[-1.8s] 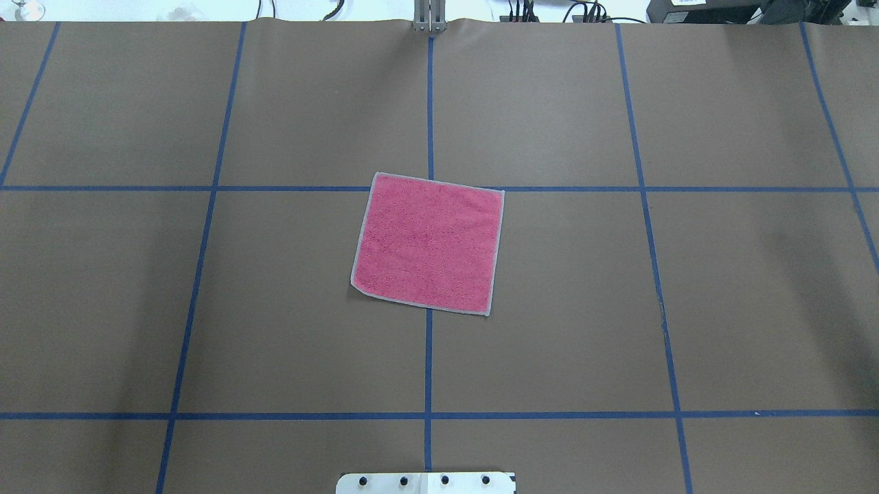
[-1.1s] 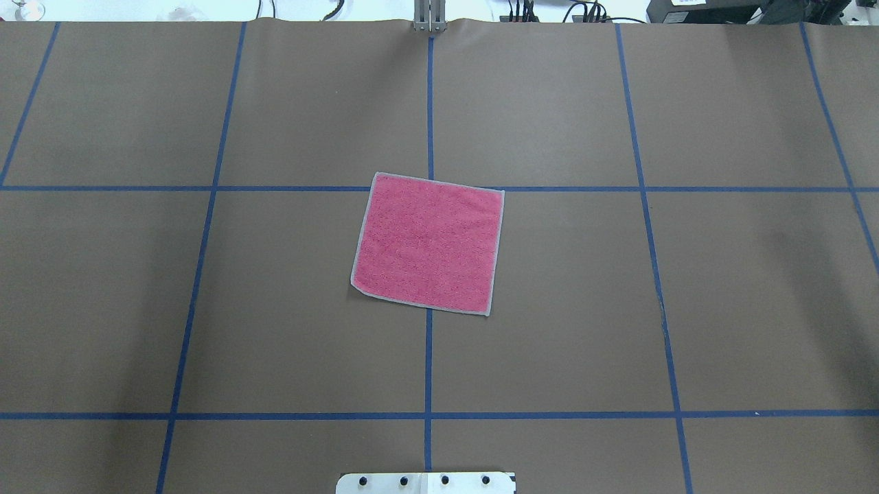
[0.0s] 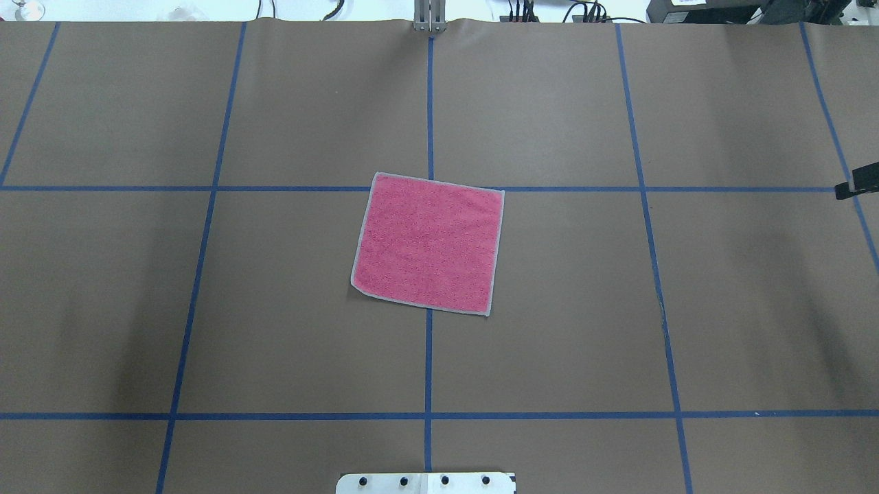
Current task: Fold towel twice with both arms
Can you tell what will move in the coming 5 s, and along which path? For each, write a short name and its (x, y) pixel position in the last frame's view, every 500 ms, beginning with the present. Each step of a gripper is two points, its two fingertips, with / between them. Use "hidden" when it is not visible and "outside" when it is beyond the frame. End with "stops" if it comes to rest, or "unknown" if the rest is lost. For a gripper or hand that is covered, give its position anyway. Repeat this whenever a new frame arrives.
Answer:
robot's left gripper: outside outside/(3, 169) (90, 197)/(130, 175) (224, 219)/(263, 192) (297, 250)/(335, 223) (326, 278)/(365, 255) (346, 297)/(379, 280) (356, 300)/(370, 293) (356, 295)/(367, 290) stops
robot's right gripper: (839, 194)/outside (711, 192)/(758, 211) (588, 212)/(632, 243) (514, 242)/(556, 275) (497, 244)/(538, 276) (495, 250)/(536, 281) (495, 252)/(536, 283) (495, 252)/(536, 283) (495, 252)/(537, 283) (497, 253)/(538, 284) (503, 279)/(546, 309)

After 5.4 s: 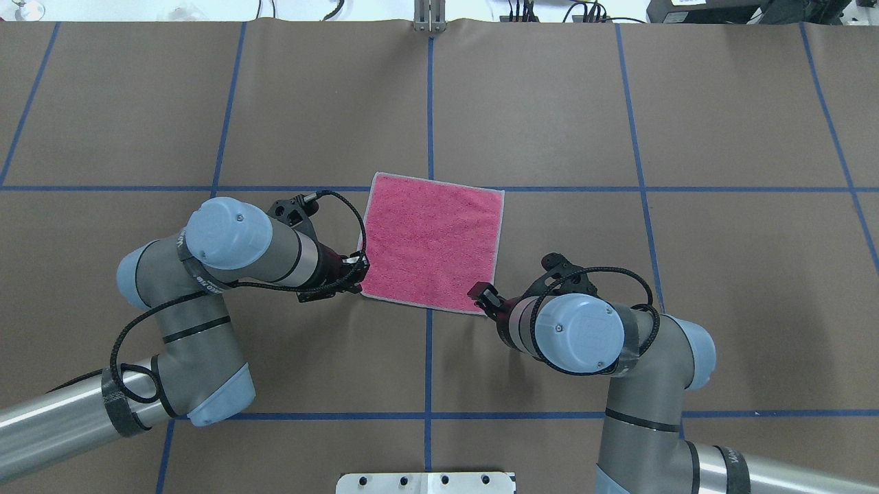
pink and grey towel: (429, 243) (429, 243) (429, 243) (429, 243) (429, 243) (429, 243) (429, 243) (430, 243) (433, 244) (441, 257) (447, 275)
robot's left gripper: (361, 290)/(362, 290) (361, 290)/(361, 290) (361, 290)/(361, 289) (362, 290)/(362, 290) (362, 290)/(363, 289) (362, 290)/(363, 289) (362, 290)/(363, 289) (363, 290)/(364, 289) (366, 289)/(366, 289) (381, 296)/(381, 296) (391, 311)/(392, 311)
robot's right gripper: (482, 302)/(520, 337) (473, 298)/(504, 330) (471, 294)/(496, 325) (472, 290)/(492, 320) (473, 290)/(492, 318) (470, 289)/(488, 317) (476, 297)/(482, 306) (477, 297)/(482, 305) (483, 298)/(483, 298) (502, 302)/(502, 303) (514, 310)/(514, 310)

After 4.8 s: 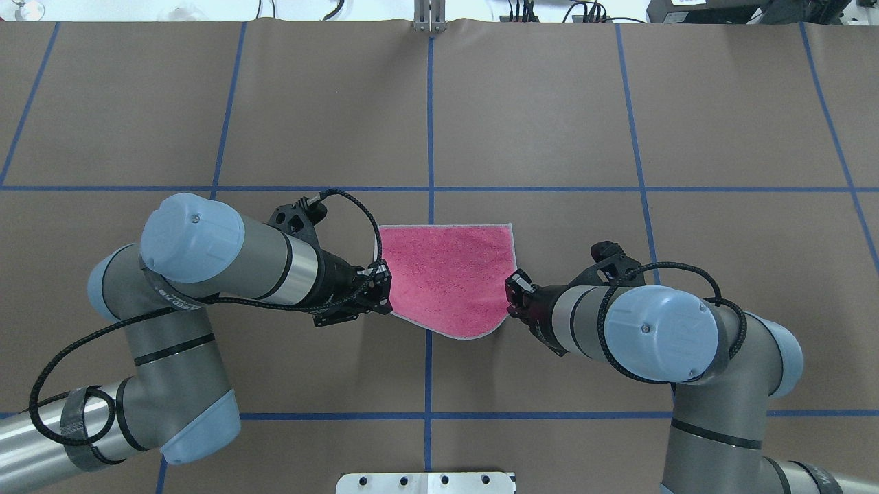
pink and grey towel: (448, 276) (444, 273) (444, 268) (444, 263) (444, 261) stops
robot's left gripper: (390, 308)/(391, 308) (386, 309)/(387, 308) (381, 290)/(381, 290) (380, 271)/(381, 271) (387, 256)/(388, 255) (385, 250)/(386, 250) (382, 249)/(385, 247) (362, 238)/(390, 215) (358, 237)/(393, 209) (366, 260)/(406, 229) (377, 278)/(417, 249)
robot's right gripper: (513, 309)/(513, 309) (511, 300)/(511, 301) (508, 278)/(508, 278) (505, 263)/(506, 263) (506, 251)/(507, 251) (503, 244)/(503, 244) (506, 237)/(506, 238) (504, 212)/(518, 226) (499, 193)/(539, 225) (531, 180)/(579, 199) (565, 170)/(616, 179)

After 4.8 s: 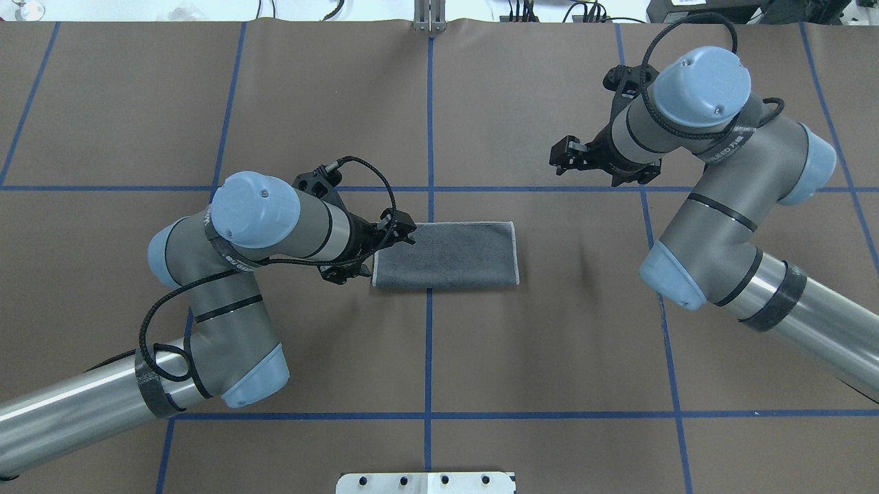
pink and grey towel: (445, 255) (445, 255) (445, 255) (445, 255) (445, 255) (445, 255) (445, 255) (445, 255) (445, 255) (445, 255) (423, 255)
robot's left gripper: (373, 273)/(415, 243) (376, 284)/(410, 259) (370, 289)/(403, 266) (374, 292)/(402, 272) (376, 291)/(401, 274) (377, 291)/(399, 275) (377, 290)/(394, 277) (377, 289)/(392, 278) (380, 286)/(384, 283) (382, 282)/(382, 282) (366, 268)/(366, 267)

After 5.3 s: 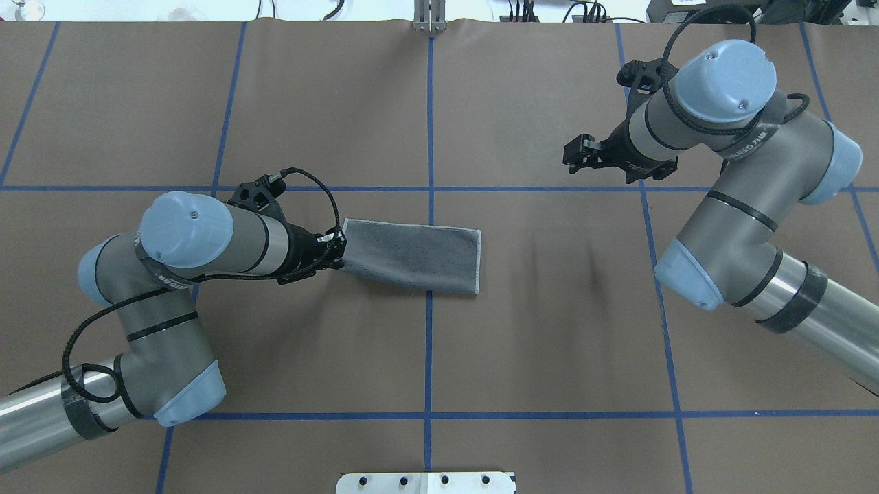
pink and grey towel: (409, 255) (413, 259) (416, 262) (422, 261) (428, 259) (434, 258) stops
robot's left gripper: (343, 265)/(344, 264) (342, 267)/(343, 267) (385, 260)/(386, 259) (421, 249)/(421, 249) (443, 252)/(443, 252) (456, 259)/(457, 259) (464, 270)/(465, 269) (466, 277)/(467, 276) (462, 276)/(484, 270) (429, 255)/(478, 238) (306, 224)/(358, 220)
robot's right gripper: (574, 170)/(625, 179) (573, 170)/(625, 179) (573, 169)/(625, 178) (573, 169)/(625, 178) (574, 169)/(625, 178) (573, 169)/(625, 178) (574, 169)/(626, 178) (575, 170)/(626, 179) (575, 170)/(626, 179) (586, 162)/(638, 171) (687, 137)/(742, 139)

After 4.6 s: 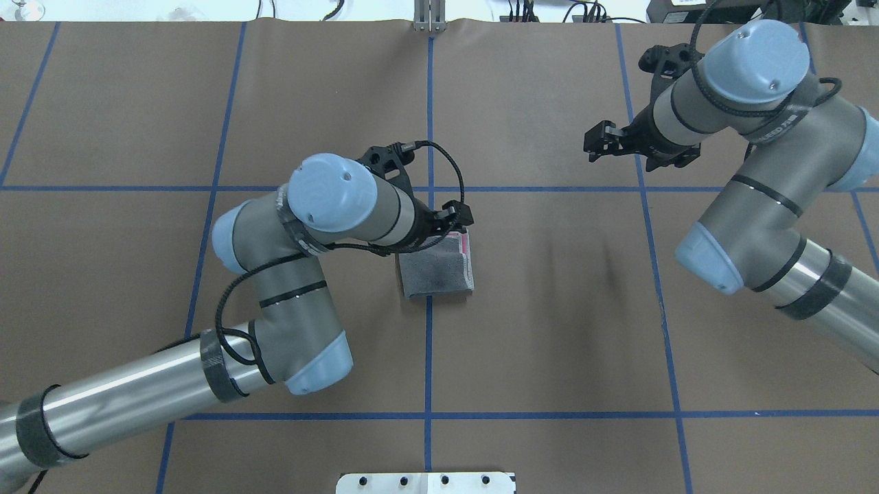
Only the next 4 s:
robot's left gripper: (417, 249)/(466, 231) (284, 220)/(337, 219) (110, 187)/(167, 202) outside outside outside outside stops
robot's right gripper: (594, 158)/(647, 167) (705, 135)/(760, 136) (828, 156)/outside outside outside outside outside outside outside

